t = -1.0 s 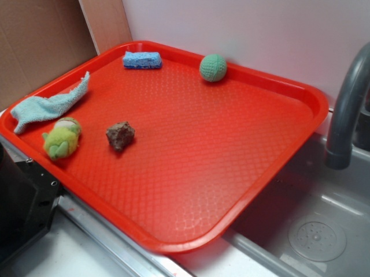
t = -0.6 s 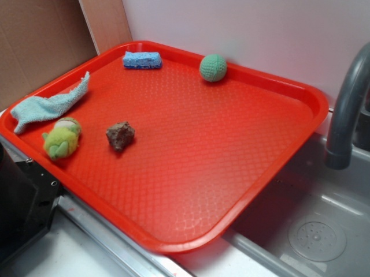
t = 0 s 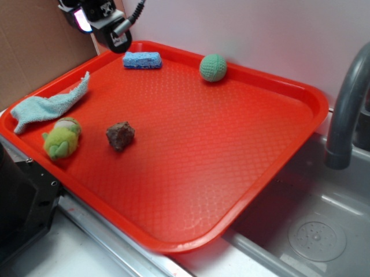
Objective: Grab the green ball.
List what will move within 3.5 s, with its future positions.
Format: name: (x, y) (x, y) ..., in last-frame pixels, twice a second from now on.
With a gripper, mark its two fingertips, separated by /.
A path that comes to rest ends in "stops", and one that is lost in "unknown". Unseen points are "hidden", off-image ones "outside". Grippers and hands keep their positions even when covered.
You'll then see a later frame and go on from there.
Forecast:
green crocheted ball: (213, 68) (213, 68) (213, 68) (213, 69) (216, 71) (173, 43) (120, 30) (89, 20)
robot's right gripper: (100, 35)/(127, 48) (101, 34)/(128, 48) (158, 61)/(188, 75) (190, 69)/(217, 82) (202, 74)/(226, 85) (173, 50)/(190, 57) (125, 44)/(139, 47) (86, 31)/(105, 34)

